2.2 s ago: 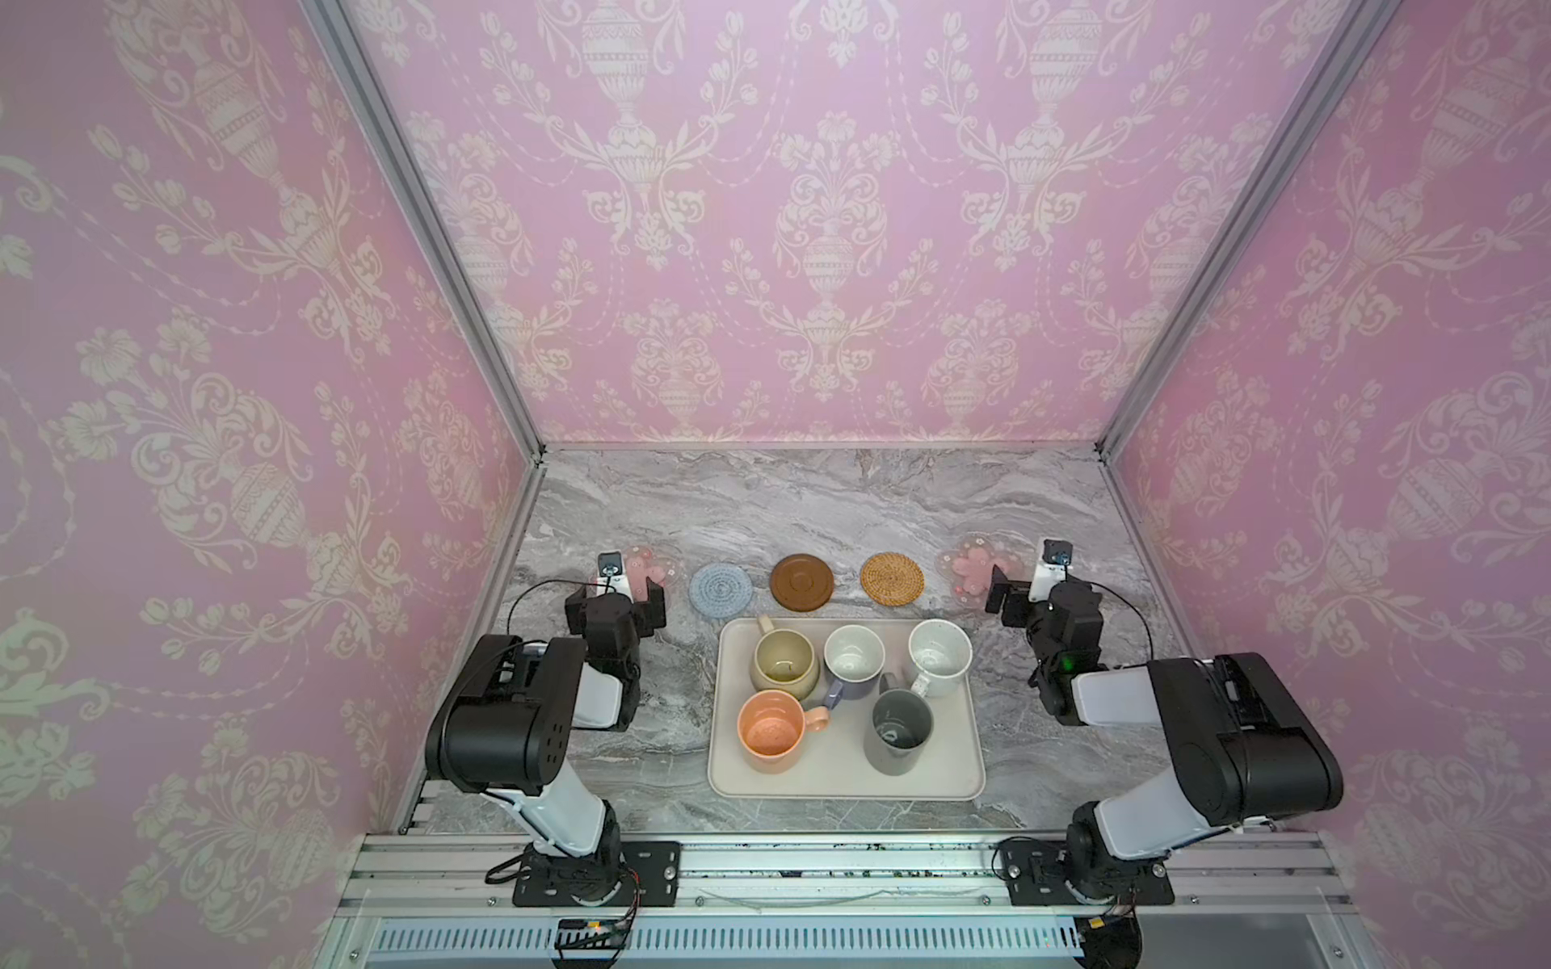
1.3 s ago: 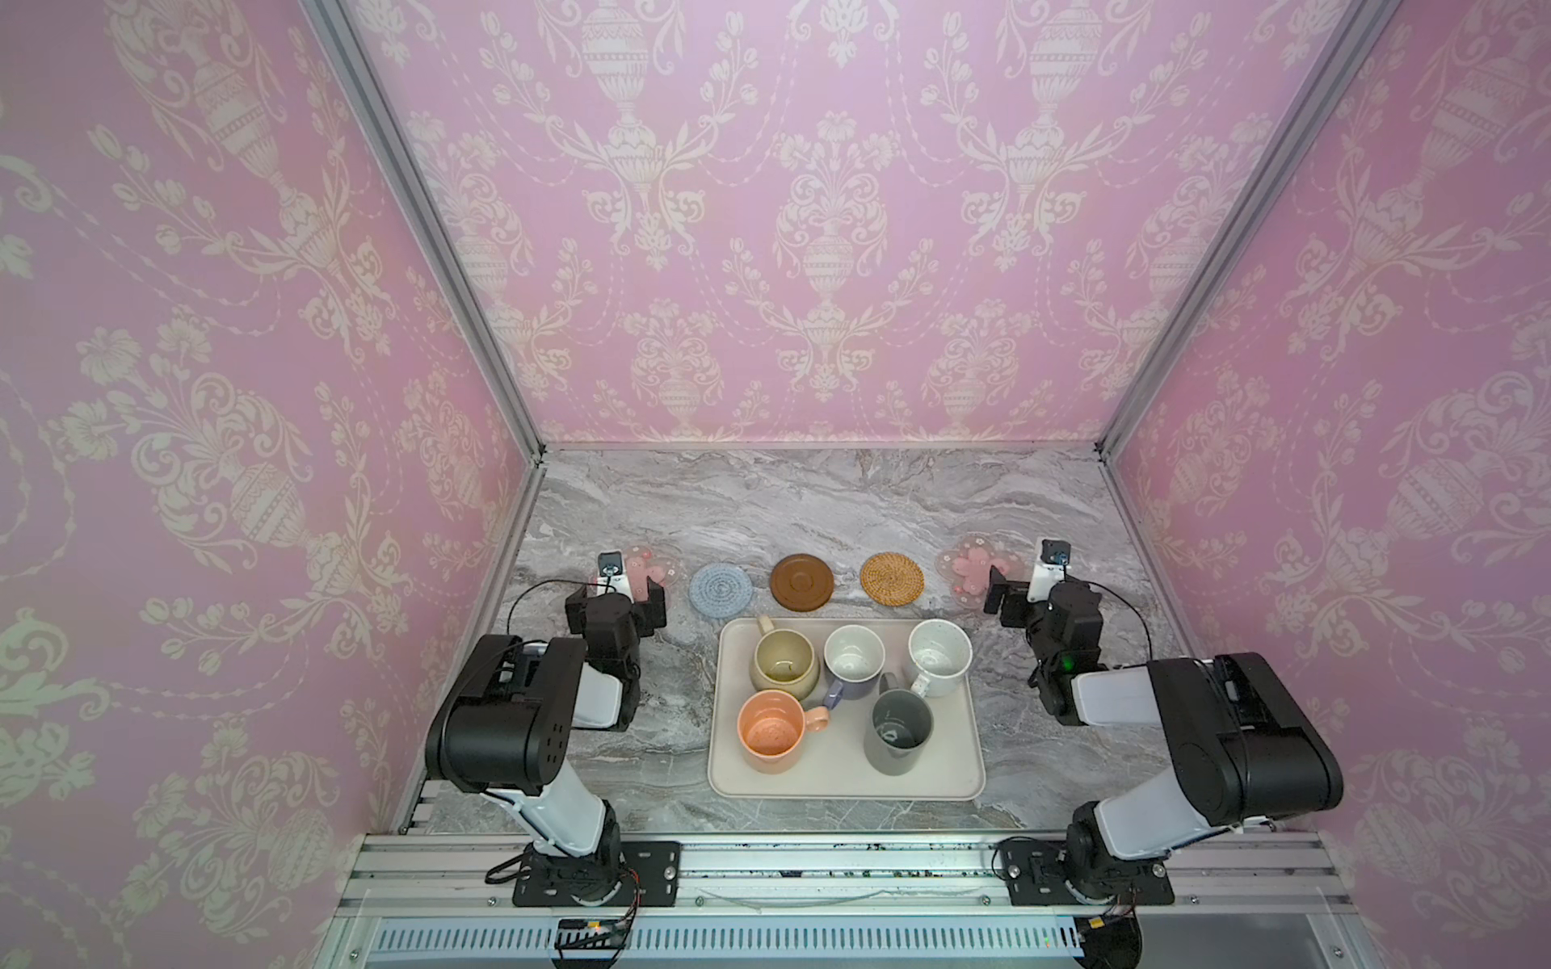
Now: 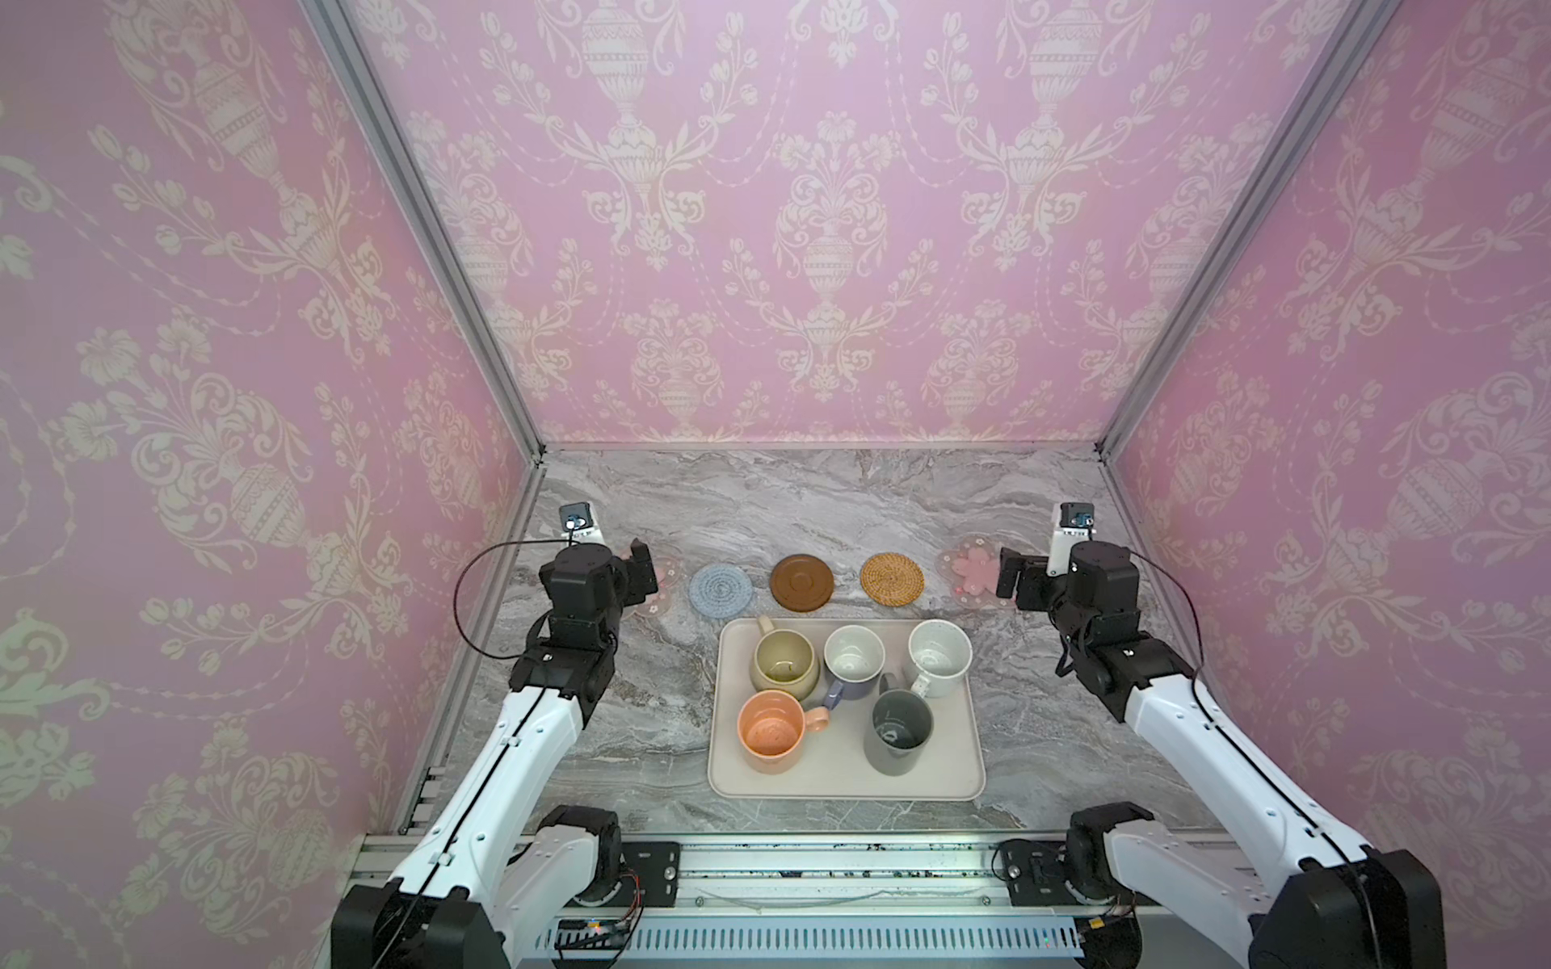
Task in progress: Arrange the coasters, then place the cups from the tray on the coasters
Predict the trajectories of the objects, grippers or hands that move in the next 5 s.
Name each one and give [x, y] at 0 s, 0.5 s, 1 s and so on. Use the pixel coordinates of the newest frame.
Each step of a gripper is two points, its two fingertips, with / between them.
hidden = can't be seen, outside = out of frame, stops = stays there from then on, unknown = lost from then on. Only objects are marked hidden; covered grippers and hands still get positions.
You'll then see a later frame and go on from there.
dark brown round coaster: [800, 581] [800, 581] [800, 581] [800, 581] [800, 581] [800, 581] [800, 581] [792, 561] [787, 536] [792, 518] [792, 518]
robot's left gripper: [576, 557]/[638, 544] [592, 563]/[642, 552] [624, 565]/[667, 560] [720, 550]/[741, 552] [796, 559]/[804, 560] [803, 577]/[806, 578] [798, 583]/[801, 583] [787, 572]/[789, 572] [780, 526]/[782, 526] [785, 512]/[788, 512] [744, 547]/[746, 547]
robot's right gripper: [1002, 551]/[1068, 554] [995, 560]/[1060, 562] [985, 572]/[1049, 573] [978, 561]/[1041, 561] [972, 558]/[1034, 557] stops

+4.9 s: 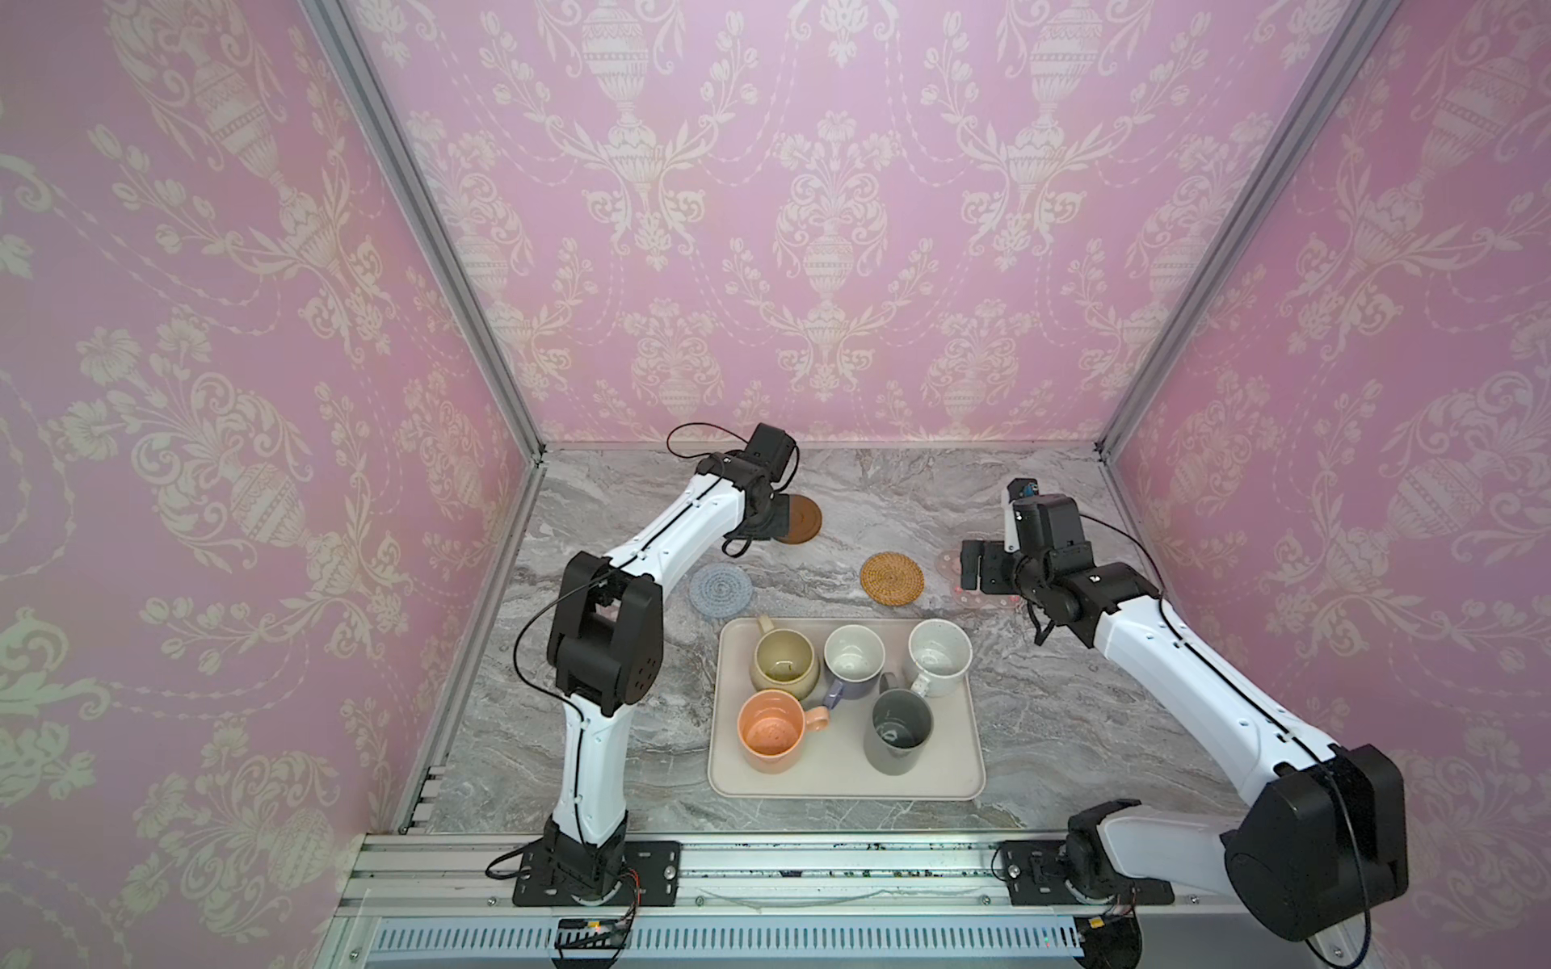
light blue round coaster: [720, 591] [720, 591] [719, 583] [720, 545] [722, 525] stops
tan woven round coaster: [892, 579] [892, 579] [892, 579] [892, 579] [892, 579] [892, 579] [888, 574] [879, 552] [876, 528] stops
robot's left gripper: [758, 529]/[760, 529] [711, 589]/[712, 589] [715, 590]/[716, 590] [711, 542]/[712, 542] [716, 523]/[719, 522] [683, 498]/[690, 496] [661, 531]/[670, 529] [656, 544]/[667, 541] [652, 555]/[663, 552] [651, 566]/[661, 564] [624, 578]/[645, 571]
robot's right gripper: [963, 556]/[1025, 557] [957, 568]/[1015, 572] [959, 569]/[1017, 573] [954, 568]/[1010, 572] [933, 576]/[973, 578] [896, 574]/[914, 574] [890, 584]/[901, 585] [873, 560]/[883, 560] [858, 531]/[867, 532] [859, 520]/[867, 521] [841, 506]/[863, 506]

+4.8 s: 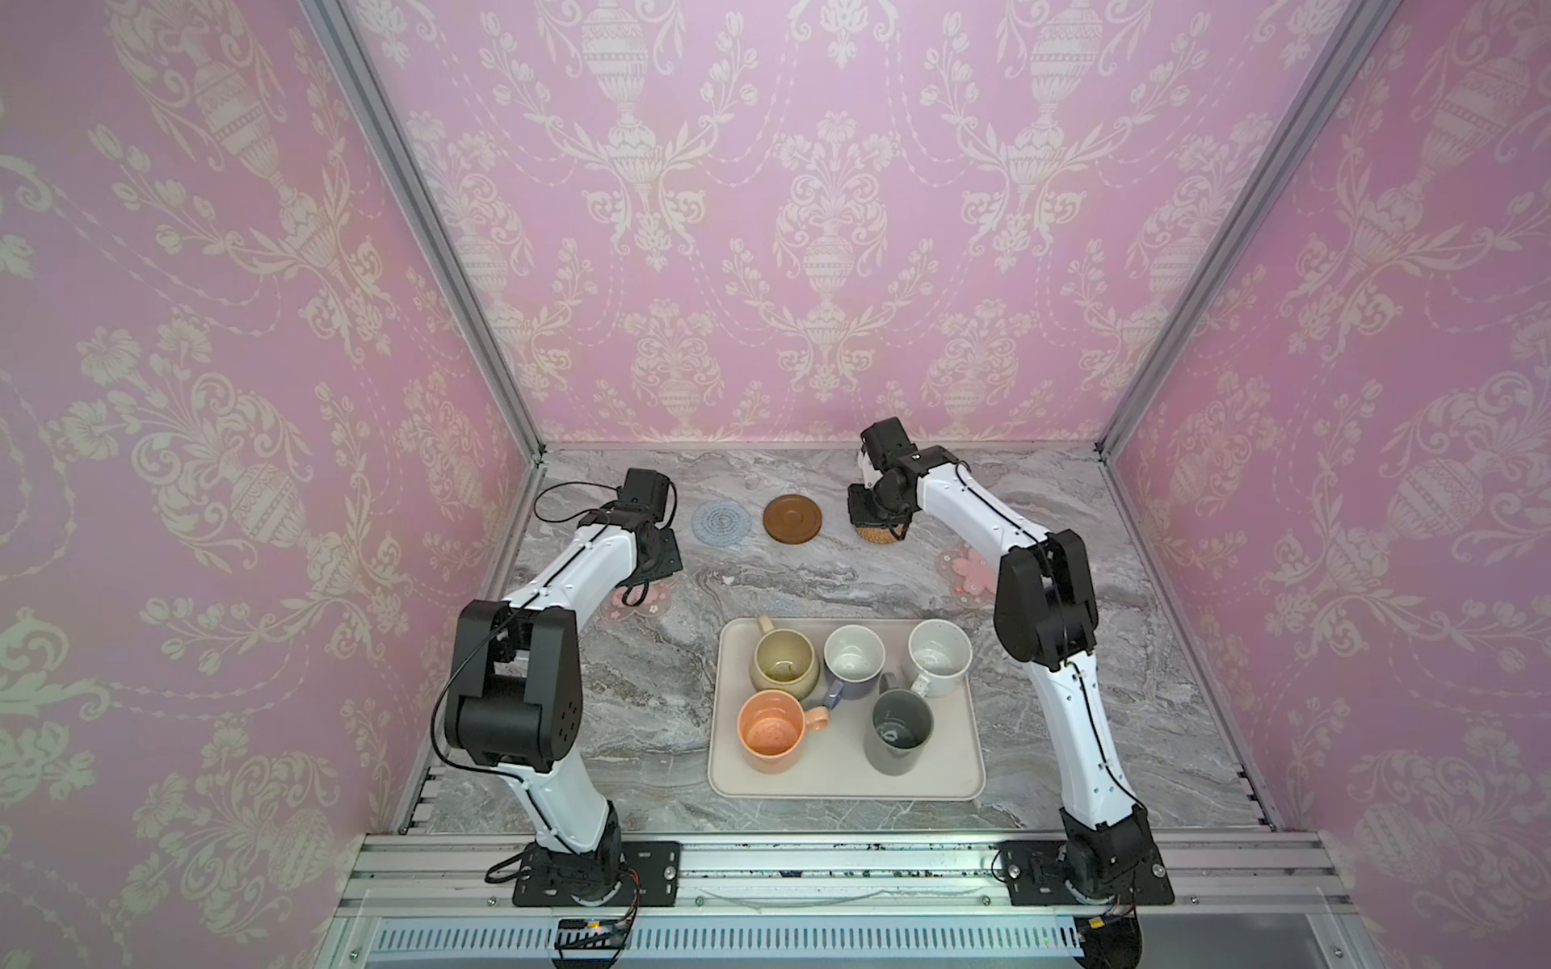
pink flower coaster: [640, 581] [640, 581] [640, 581] [642, 581] [659, 584] [695, 586] [722, 586] [734, 584] [750, 582] [783, 577] [800, 572]
robot's left gripper: [642, 570]/[657, 566] [583, 596]/[611, 583] [574, 591]/[601, 574] [590, 581]/[616, 564] [609, 583]/[633, 565] [649, 587]/[673, 571] [678, 588]/[703, 572] [700, 590]/[724, 574] [718, 589]/[742, 575] [756, 592]/[780, 580] [772, 589]/[796, 576]
robot's right gripper: [852, 518]/[865, 518] [814, 527]/[847, 525] [759, 561]/[792, 555] [746, 578]/[780, 573] [745, 577]/[780, 576] [744, 580]/[778, 581] [750, 595]/[785, 597] [746, 590]/[780, 594] [759, 581]/[793, 587] [790, 576]/[823, 585] [806, 571]/[840, 581]

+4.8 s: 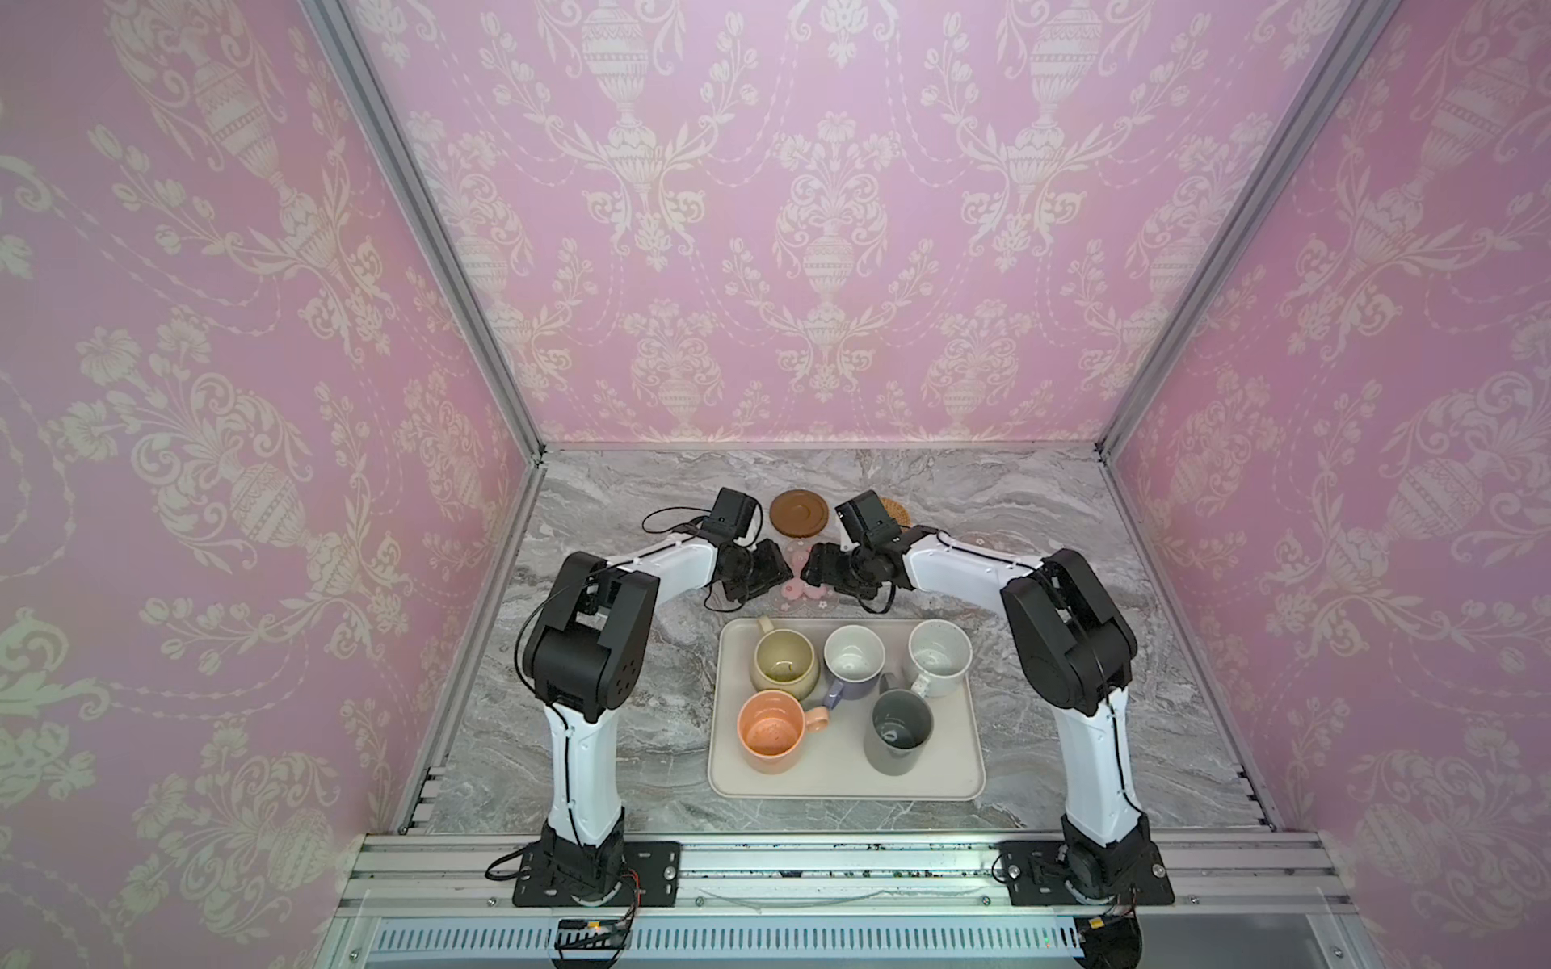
robot's left gripper: [768, 590]/[792, 577] [774, 589]/[797, 576] [774, 589]/[798, 575] [773, 575]/[798, 563] [773, 577]/[797, 565] [770, 582]/[794, 570] [766, 584]/[791, 572] [744, 596]/[773, 587] [765, 547]/[794, 542] [824, 544]/[852, 543] [863, 553]/[884, 550]
robot's right gripper: [802, 575]/[835, 584] [808, 570]/[841, 580] [807, 565]/[839, 577] [807, 555]/[838, 568] [808, 554]/[838, 568] [809, 563]/[839, 577] [809, 564]/[840, 578] [829, 556]/[861, 570] [886, 530]/[919, 544] [960, 546]/[994, 565] [1004, 549]/[1039, 570]

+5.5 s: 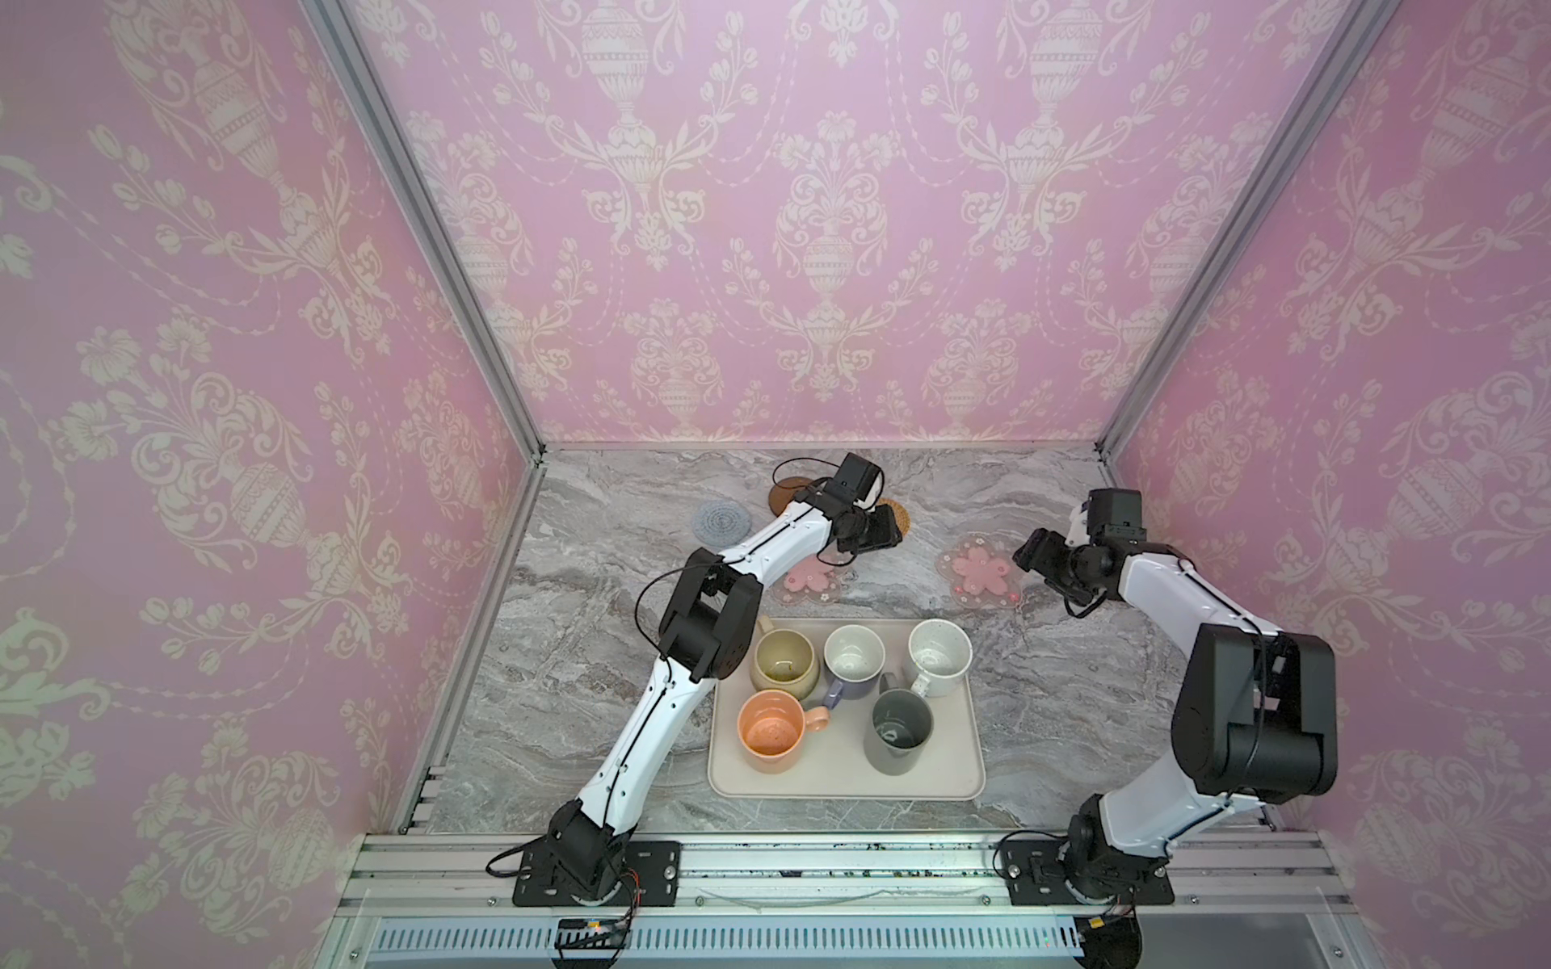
pink flower coaster: [981, 572] [981, 572] [981, 572] [979, 572] [962, 570] [937, 571] [915, 572] [906, 572] stops
robot's left gripper: [880, 541]/[900, 536] [885, 530]/[905, 525] [891, 528]/[910, 523] [901, 555]/[922, 550] [913, 561]/[932, 555] [901, 576]/[921, 569] [880, 579]/[900, 572] [873, 581]/[893, 574] stops
robot's right gripper: [1016, 555]/[1050, 578] [1012, 560]/[1046, 583] [1003, 567]/[1035, 590] [994, 559]/[1024, 581] [965, 560]/[997, 578] [938, 563]/[969, 579] [913, 567]/[945, 581] stops

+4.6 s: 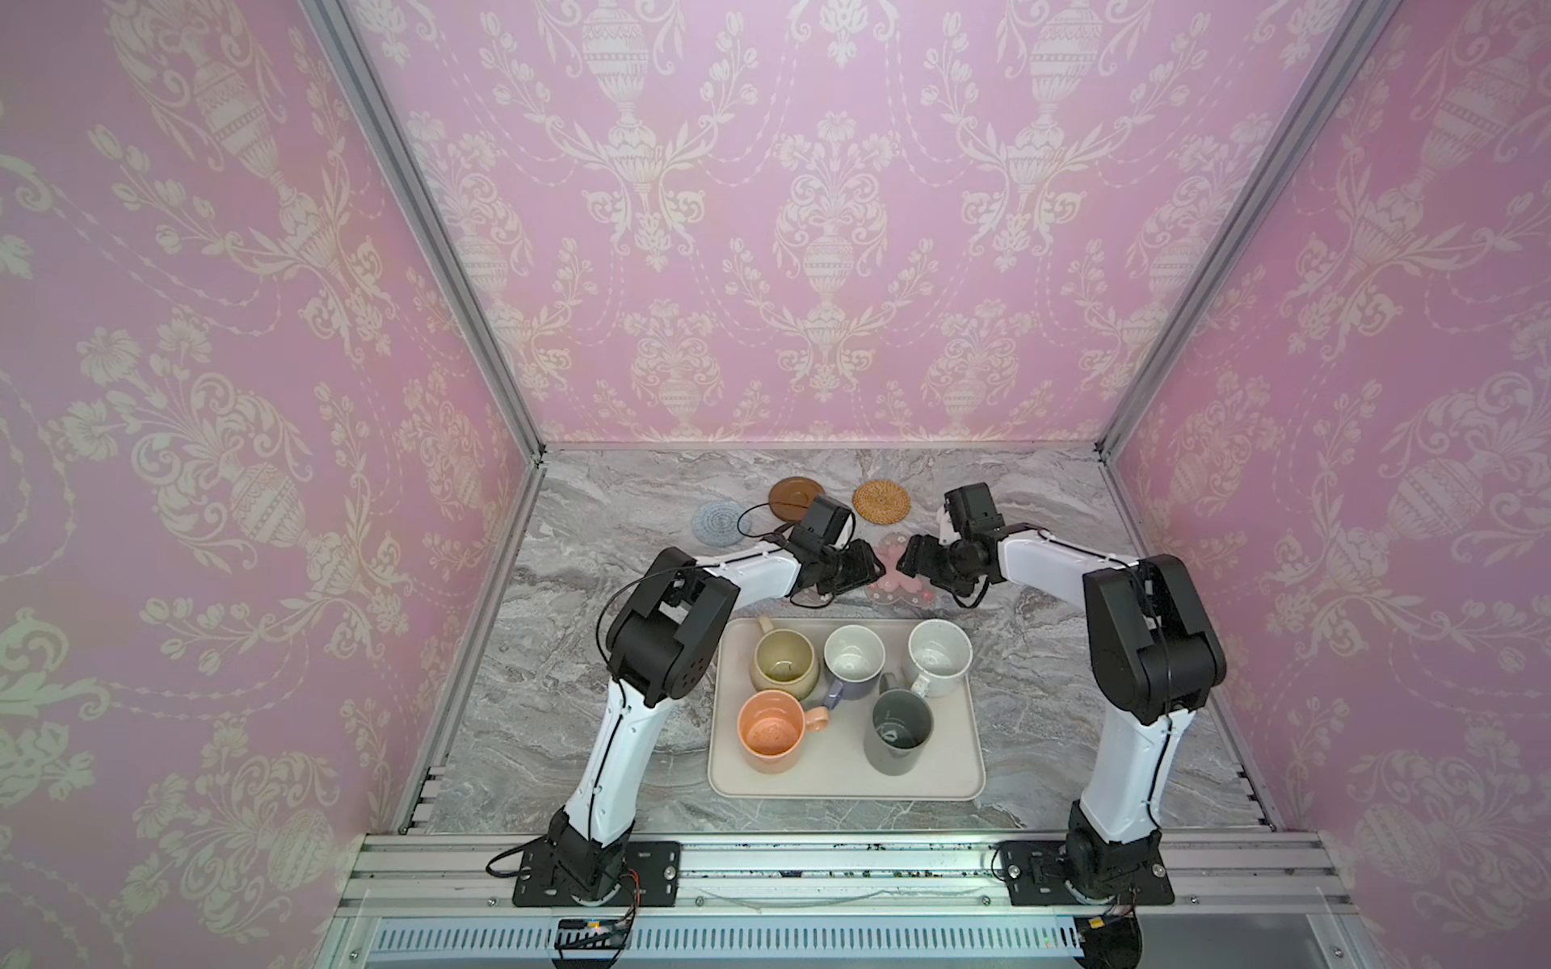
light blue round coaster: [722, 523] [722, 523] [722, 523] [722, 523] [722, 523] [722, 523] [722, 523] [722, 523] [686, 538] [647, 557] [623, 572]
robot's left gripper: [864, 578]/[884, 570] [864, 573]/[884, 565] [841, 561]/[865, 557] [808, 577]/[835, 576] [747, 556]/[775, 553] [714, 536]/[738, 532] [723, 514]/[736, 511] [721, 533]/[733, 529] [686, 548]/[697, 544] [647, 570]/[659, 564] [622, 585]/[633, 578]
robot's right gripper: [898, 565]/[932, 579] [907, 564]/[942, 578] [941, 563]/[980, 576] [970, 555]/[1014, 566] [969, 558]/[1012, 571] [936, 535]/[979, 546] [926, 539]/[969, 548] stops

